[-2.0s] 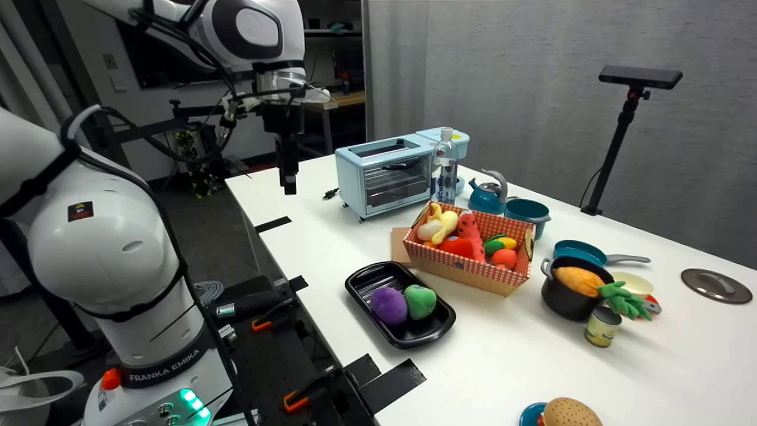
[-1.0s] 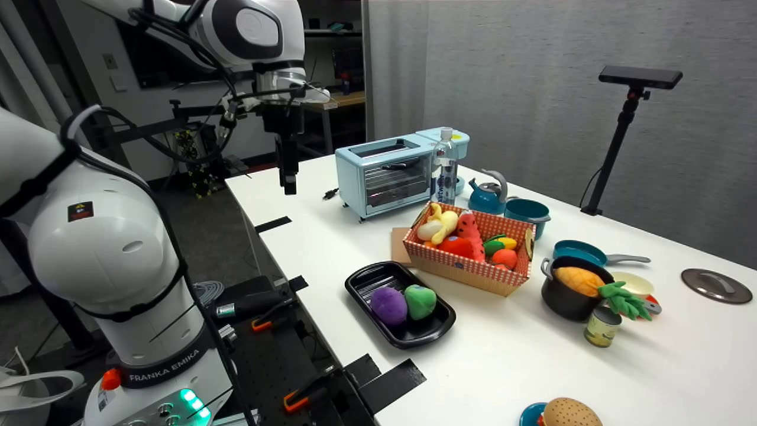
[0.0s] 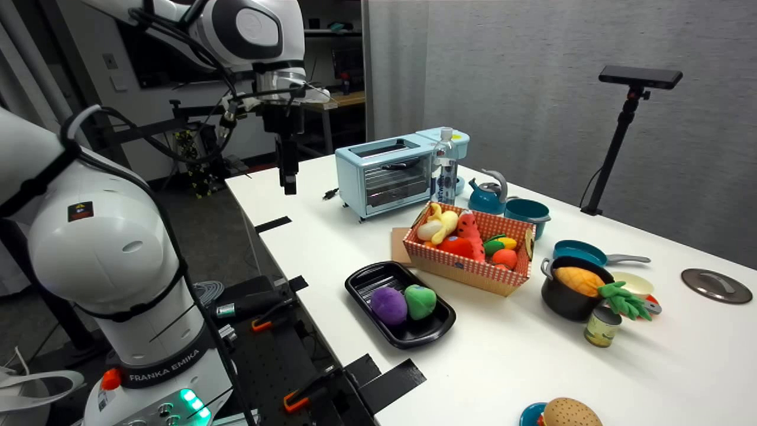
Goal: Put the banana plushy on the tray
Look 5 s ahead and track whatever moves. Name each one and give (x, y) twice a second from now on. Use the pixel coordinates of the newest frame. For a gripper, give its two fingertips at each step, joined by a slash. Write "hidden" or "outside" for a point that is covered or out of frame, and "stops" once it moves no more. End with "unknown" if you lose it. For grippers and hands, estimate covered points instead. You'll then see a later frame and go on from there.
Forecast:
gripper: (292, 193)/(287, 186) (292, 193)/(287, 186) (292, 193)/(287, 186) (292, 193)/(287, 186) (292, 193)/(287, 186) (292, 193)/(287, 186) (288, 197)/(285, 191) (290, 196)/(288, 190) (305, 194)/(302, 187) (315, 199)/(314, 188) (322, 199)/(322, 186)

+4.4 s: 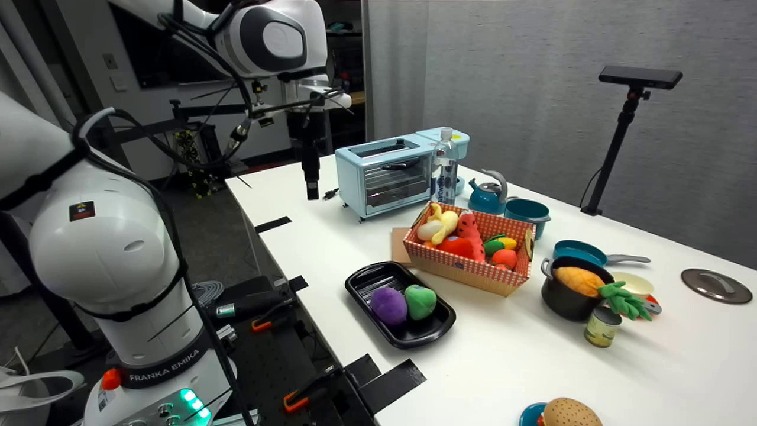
gripper: (314, 198)/(312, 188) (320, 199)/(320, 187) (325, 200)/(325, 186) (325, 200)/(325, 187) (330, 202)/(330, 188) (342, 209)/(347, 191) (367, 214)/(374, 192) (397, 212)/(400, 190) (420, 213)/(418, 193) (431, 212)/(424, 194) (431, 213)/(424, 195)

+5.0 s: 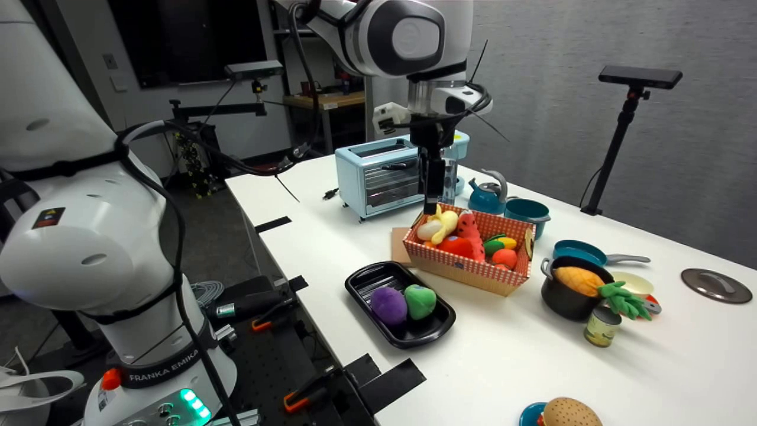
gripper: (431, 213)/(424, 195) (437, 214)/(430, 196) (463, 207)/(452, 190) (475, 210)/(459, 197) (471, 216)/(452, 207) (468, 220)/(448, 211) (469, 219)/(446, 211) (472, 218)/(446, 211) (472, 218)/(447, 211) (474, 214)/(448, 208) (460, 217)/(433, 214)

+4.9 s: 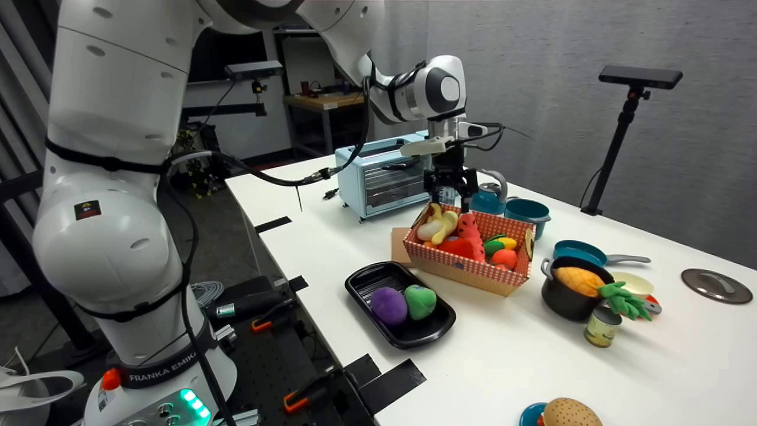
yellow banana plushy: (438, 225) (433, 229) (434, 231) (438, 228) (446, 217) (451, 207) (449, 204) (442, 206) (431, 210) (421, 214) (410, 218)
gripper: (464, 212)/(437, 209) (455, 231)/(426, 228) (445, 238)/(427, 236) (440, 233)/(436, 233) (449, 222)/(445, 221) (456, 206)/(452, 206) (454, 202)/(450, 202) (448, 204)/(444, 204) (445, 206)/(442, 205) (433, 211)/(431, 209) (410, 216)/(407, 215)

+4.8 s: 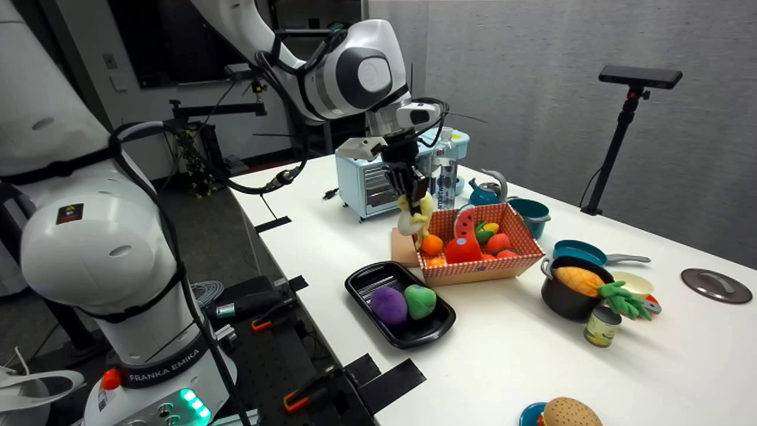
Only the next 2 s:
yellow banana plushy: (414, 217) (403, 221) (392, 225) (392, 249) (393, 269)
gripper: (417, 215)/(415, 214) (404, 217)/(401, 217) (393, 223)/(390, 222) (393, 231)/(380, 229) (399, 233)/(372, 229)

